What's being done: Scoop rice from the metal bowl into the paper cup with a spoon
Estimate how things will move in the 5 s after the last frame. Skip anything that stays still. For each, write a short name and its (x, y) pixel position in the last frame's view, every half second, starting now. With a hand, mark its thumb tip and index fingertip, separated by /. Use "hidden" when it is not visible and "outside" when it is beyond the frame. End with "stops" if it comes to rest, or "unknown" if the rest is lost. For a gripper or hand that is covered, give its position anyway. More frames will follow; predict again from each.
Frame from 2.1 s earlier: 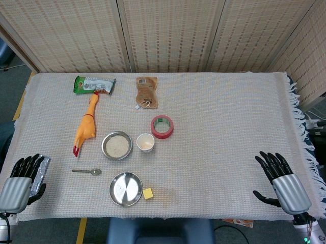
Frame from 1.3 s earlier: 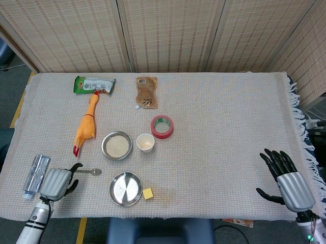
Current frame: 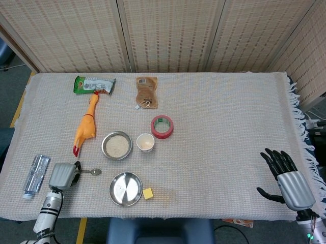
small metal spoon: (88, 172) (88, 172) (87, 173) (87, 171) (91, 163) (101, 151) (107, 143) (106, 140) (108, 144) stops
left robot hand: (79, 174)/(79, 169) (77, 174)/(78, 170) (77, 174)/(77, 170) (76, 173)/(77, 169) (80, 164)/(81, 160) (91, 151)/(91, 146) (103, 143)/(102, 136) (104, 140)/(102, 134) (107, 143)/(105, 138) (105, 145)/(104, 139) (100, 144)/(100, 138)

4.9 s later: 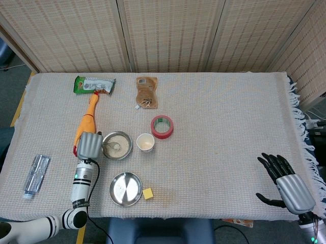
small metal spoon: (107, 144) (105, 141) (115, 138) (127, 137) (132, 136) (137, 136) (140, 135) (139, 133) (138, 142) (134, 168) (124, 181)
left robot hand: (101, 144)/(101, 138) (94, 142)/(94, 138) (104, 139)/(104, 135) (119, 137)/(119, 131) (128, 136)/(127, 130) (137, 136)/(133, 130) (138, 135)/(133, 129) (137, 134)/(132, 127) (132, 140)/(129, 135) (122, 164)/(123, 159) (113, 179)/(115, 174)
right robot hand: (256, 194)/(258, 158) (256, 194)/(257, 158) (255, 194)/(256, 158) (256, 193)/(257, 157) (258, 194)/(259, 158) (259, 195)/(260, 158) (260, 195)/(261, 159) (260, 196)/(262, 159) (259, 196)/(260, 159) (255, 199)/(254, 162) (253, 199)/(252, 163)

